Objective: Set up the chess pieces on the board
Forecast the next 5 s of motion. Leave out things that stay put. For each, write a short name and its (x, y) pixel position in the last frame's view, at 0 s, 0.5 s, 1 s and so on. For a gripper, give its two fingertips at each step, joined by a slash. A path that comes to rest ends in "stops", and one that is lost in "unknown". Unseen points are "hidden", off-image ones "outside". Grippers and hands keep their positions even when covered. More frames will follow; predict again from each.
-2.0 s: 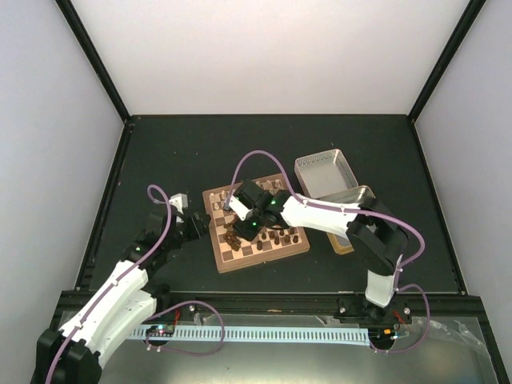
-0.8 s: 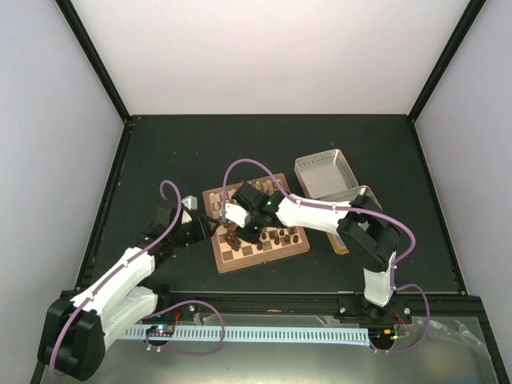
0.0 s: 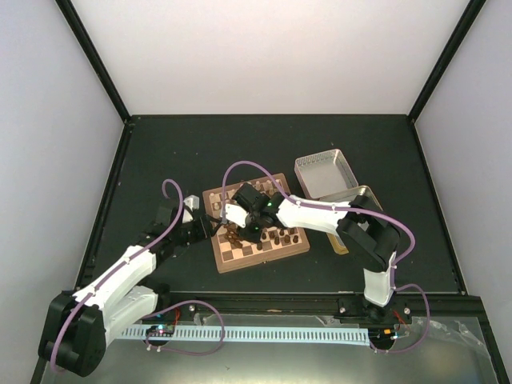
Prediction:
dark brown chess piece: (236, 242) (236, 242) (237, 239) (233, 228) (228, 218) (227, 217) (228, 218) (242, 230) hidden hidden hidden
left gripper: (221, 222)/(215, 232) (222, 222)/(216, 232) (223, 220)/(219, 229) (225, 216)/(223, 223) (226, 211)/(225, 219) (226, 211)/(225, 217) (226, 214)/(225, 220) (243, 229)/(242, 234) (251, 229)/(249, 234) (259, 229)/(257, 234) (261, 230)/(259, 235)
right gripper: (238, 237)/(242, 242) (238, 236)/(242, 241) (239, 234)/(242, 239) (236, 225)/(239, 230) (232, 217)/(234, 223) (231, 216)/(234, 223) (243, 211)/(249, 220) (269, 202)/(274, 214) (273, 205)/(278, 216) (277, 207)/(282, 219) (278, 207)/(282, 219)

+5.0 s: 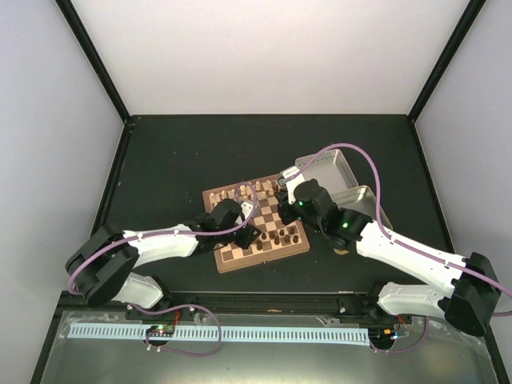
dark brown chess piece: hidden (258, 222) (244, 215) (238, 211) (239, 206) (240, 196) (238, 187) (235, 187) (238, 200) hidden hidden
left gripper: (262, 230)/(259, 235) (260, 219)/(259, 224) (245, 206)/(245, 211) (240, 202)/(239, 207) (240, 200)/(239, 205) (238, 189)/(238, 194) (233, 179)/(235, 184) (230, 179)/(232, 184) (221, 194)/(225, 197) (194, 203)/(196, 216) (188, 207)/(189, 222)
right gripper: (278, 207)/(282, 219) (276, 209)/(281, 221) (250, 212)/(252, 220) (238, 211)/(238, 217) (238, 205)/(239, 210) (241, 194)/(241, 199) (238, 187)/(239, 192) (236, 187)/(237, 191) (242, 199)/(242, 203) (234, 214)/(237, 220) (231, 236)/(236, 241)

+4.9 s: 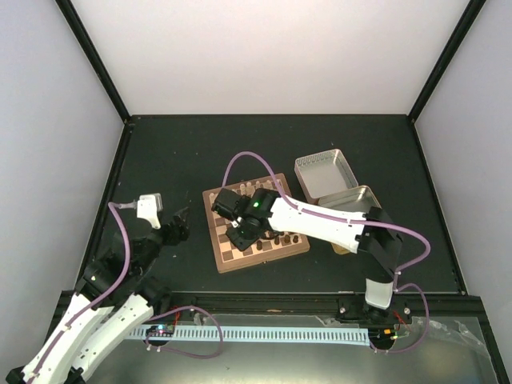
left gripper: (188, 207)/(190, 222) (186, 207)/(187, 222) (186, 207)/(187, 222) (186, 207)/(187, 222) (186, 207)/(188, 222) (186, 207)/(188, 222) (186, 207)/(188, 222) (187, 207)/(188, 222) (188, 207)/(189, 222) (197, 210)/(197, 222) (212, 215)/(211, 224)
right gripper: (230, 234)/(234, 239) (239, 247)/(245, 250) (243, 248)/(250, 250) (234, 239)/(242, 244) (228, 228)/(236, 233) (224, 220)/(232, 224) (226, 222)/(233, 225) (227, 223)/(233, 226) (226, 222)/(231, 226) (221, 215)/(225, 219) (218, 215)/(220, 220)

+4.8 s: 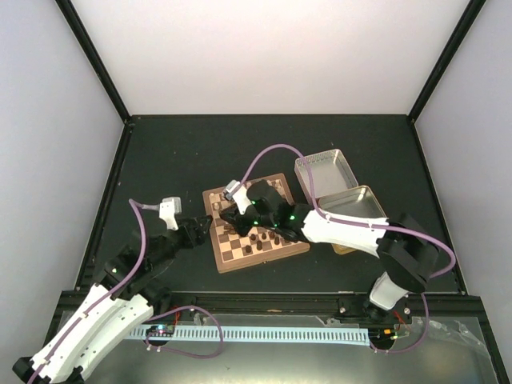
tall dark brown chess piece: (222, 214) (216, 219) (214, 223) (218, 225) (224, 236) (233, 249) (235, 244) (234, 242) hidden hidden hidden
left gripper: (211, 215)/(210, 223) (212, 216)/(211, 224) (214, 216)/(213, 225) (217, 217)/(216, 224) (225, 228)/(223, 234) (235, 242)/(232, 248) (239, 241)/(236, 247) (237, 239)/(235, 246) (237, 242)/(235, 250) (239, 240)/(237, 248) (239, 238)/(237, 246)
right gripper: (220, 214)/(222, 218) (215, 218)/(216, 223) (213, 222)/(215, 227) (219, 224)/(221, 231) (236, 216)/(239, 226) (258, 203)/(263, 218) (265, 200)/(269, 215) (281, 193)/(284, 211) (290, 197)/(292, 215) stops

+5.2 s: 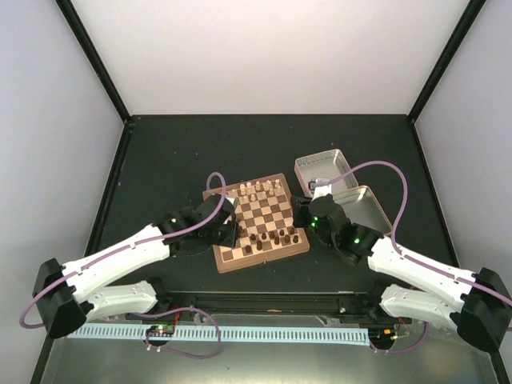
tall dark brown chess piece: hidden (260, 223) hidden hidden hidden hidden (266, 243) stops
left gripper: (240, 230)/(238, 239) (261, 219)/(258, 227) (272, 237)/(266, 242) (273, 240)/(266, 246) (273, 240)/(266, 246) (265, 234)/(259, 242) (243, 221)/(241, 232) (234, 221)/(232, 231) (231, 222)/(229, 232) stops
right gripper: (292, 197)/(294, 214) (305, 196)/(307, 214) (309, 195)/(310, 214) (309, 195)/(310, 214) (309, 195)/(310, 214) (304, 196)/(306, 215) (292, 198)/(295, 216) (271, 203)/(277, 219) (242, 210)/(249, 222) (236, 217)/(243, 229) (236, 218)/(243, 230)

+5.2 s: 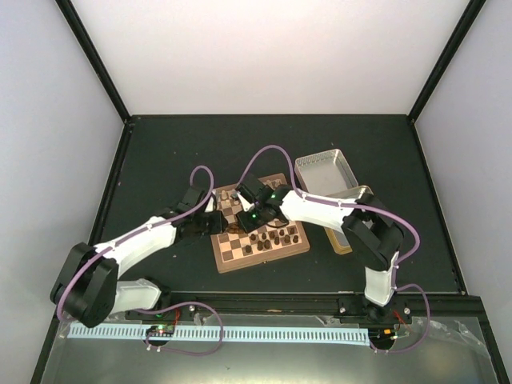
dark brown chess piece: (234, 231) (232, 231) hidden hidden hidden hidden hidden (229, 222) (228, 213) (223, 212) (218, 210)
left gripper: (228, 221)/(226, 231) (225, 224)/(223, 233) (225, 224)/(222, 234) (225, 224)/(222, 234) (225, 224)/(222, 234) (224, 224)/(222, 234) (224, 223)/(222, 232) (224, 220)/(220, 230) (223, 217)/(219, 227) (222, 215)/(220, 223) (220, 214)/(221, 219)
right gripper: (236, 218)/(243, 230) (232, 225)/(239, 236) (227, 228)/(236, 237) (226, 229)/(234, 238) (226, 229)/(234, 238) (226, 230)/(232, 237) (226, 229)/(230, 235) (228, 221)/(230, 226) (226, 212)/(228, 216) (221, 209)/(223, 214) (216, 206)/(218, 211)

